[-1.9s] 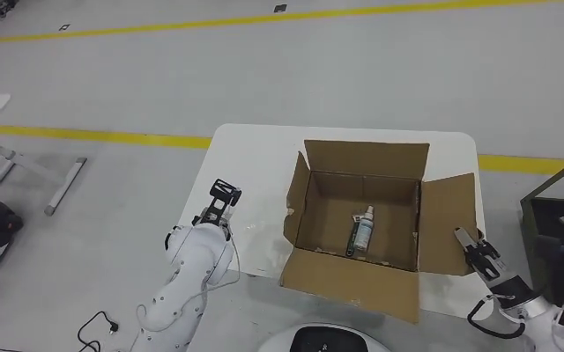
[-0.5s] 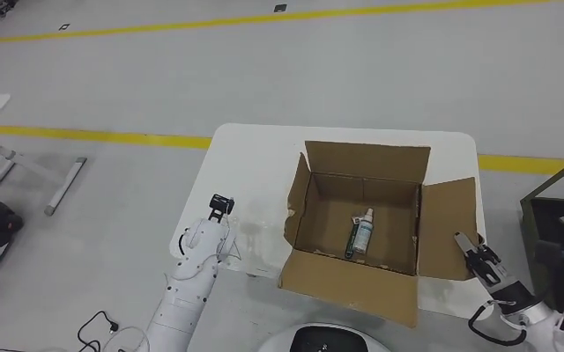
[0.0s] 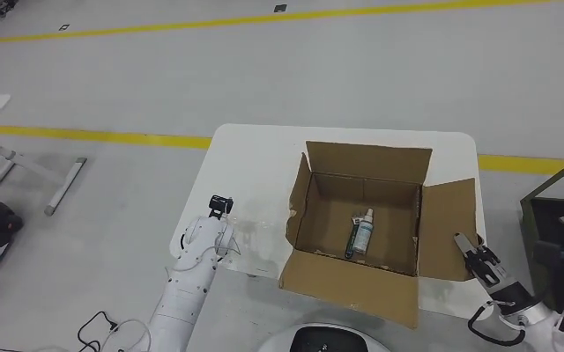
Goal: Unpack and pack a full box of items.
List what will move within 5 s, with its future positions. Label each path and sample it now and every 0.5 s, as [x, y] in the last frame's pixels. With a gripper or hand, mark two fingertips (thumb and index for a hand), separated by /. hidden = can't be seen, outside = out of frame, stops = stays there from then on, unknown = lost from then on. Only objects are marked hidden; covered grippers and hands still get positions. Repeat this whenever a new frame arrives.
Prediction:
robot's left gripper: [207, 234]/[226, 240] [202, 232]/[238, 245] [197, 220]/[237, 238] [198, 207]/[243, 228] [199, 203]/[244, 225] stops
robot's right gripper: [454, 233]/[454, 233] [450, 233]/[460, 232] [464, 234]/[481, 226] [447, 233]/[447, 232] [430, 233]/[431, 233] [386, 204]/[386, 204] [382, 205]/[382, 205] [360, 211]/[361, 211] [365, 215]/[366, 215] [363, 223]/[375, 225] [350, 222]/[383, 229]

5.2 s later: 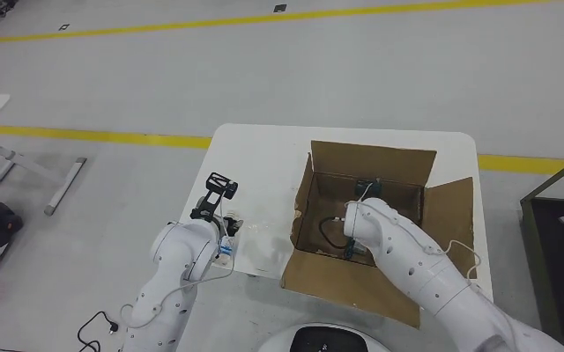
white spray bottle: [364, 234] hidden hidden hidden [349, 200] [361, 202] [372, 205] [382, 206] [418, 216] [436, 226] [453, 228]
robot's right gripper: [347, 223]/[386, 231] [347, 230]/[384, 237] [349, 234]/[380, 240] [359, 232]/[368, 234] [343, 208]/[352, 209] [360, 213]/[371, 214] [363, 215]/[374, 216] [368, 216]/[379, 216] [413, 227]/[425, 228] [423, 235]/[436, 236] [439, 231]/[451, 233]

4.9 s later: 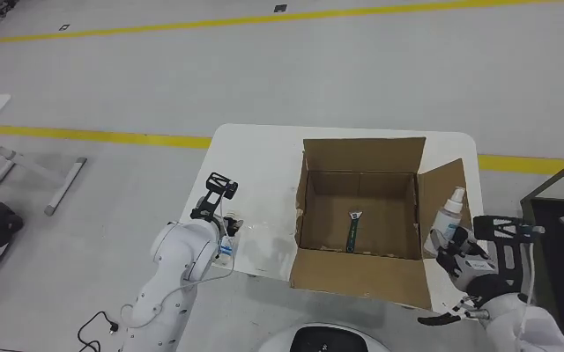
white spray bottle: [444, 224] [487, 244] [512, 262] [469, 269] [449, 274] [446, 274] [446, 276] [445, 277] hidden hidden [445, 278]
robot's right gripper: [432, 232]/[445, 233] [485, 242]/[496, 245] [499, 272]/[510, 276] [452, 278]/[463, 281] [440, 283]/[451, 285] [433, 279]/[459, 284] [441, 267]/[501, 279] [486, 244]/[499, 245] [410, 233]/[411, 233] [403, 224]/[403, 224] [391, 211]/[391, 211]

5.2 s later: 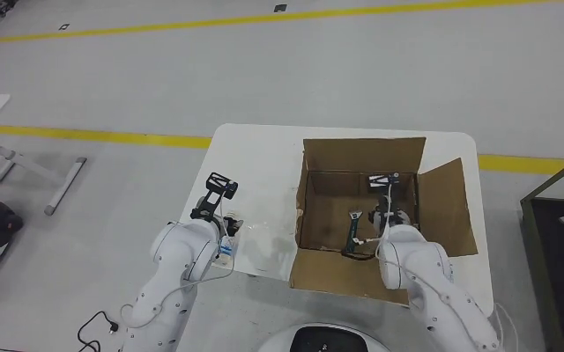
brown cardboard box: [370, 218] [370, 218] [372, 219] [375, 219] [377, 220] [379, 221] [382, 221] stops
white spray bottle: [445, 278] [445, 278] [447, 279] [449, 280] [451, 281] [452, 281] stops
robot's right gripper: [379, 204]/[379, 204] [370, 207]/[371, 207] [371, 208]/[372, 208] [368, 211]/[368, 211] [368, 211]/[368, 211] [368, 211]/[368, 211] [368, 211]/[368, 211] [366, 211]/[367, 211] [355, 215]/[375, 215] [354, 221]/[378, 220] [353, 224]/[375, 223]

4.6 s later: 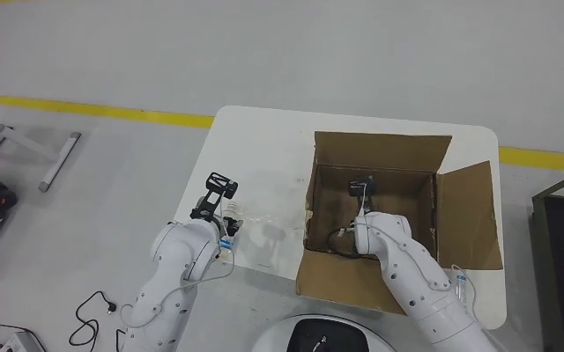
green-handled adjustable wrench: hidden hidden hidden [364, 204] [373, 202] [386, 198] [408, 197] [471, 201] [505, 214] [529, 231] [539, 249]
robot's right gripper: [353, 222]/[377, 221] [355, 224]/[373, 223] [362, 220]/[363, 220] [357, 206]/[358, 205] [370, 196]/[372, 195] [378, 196]/[380, 196] [403, 191]/[405, 190] [468, 194]/[470, 194] [504, 204]/[507, 204] [527, 219]/[529, 220] [543, 241]/[546, 241]

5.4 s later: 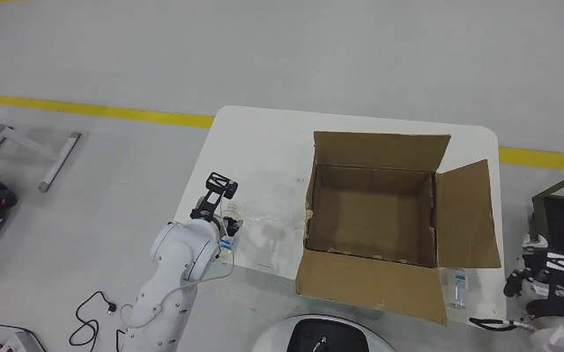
green-handled adjustable wrench: [523, 266] [498, 281] [489, 296] [486, 298] stops
robot's left gripper: [199, 203]/[245, 225] [199, 203]/[245, 225] [199, 203]/[245, 225] [199, 203]/[245, 225] [199, 203]/[244, 225] [199, 203]/[245, 225] [199, 203]/[245, 225] [199, 203]/[245, 225] [200, 216]/[242, 238] [200, 222]/[241, 238] [207, 226]/[238, 239]
robot's right gripper: [520, 259]/[523, 259] [495, 273]/[497, 274] [487, 290]/[489, 291] [479, 290]/[484, 291] [466, 278]/[500, 284] [507, 235]/[508, 235] [509, 227]/[510, 227] [516, 213]/[517, 213] stops

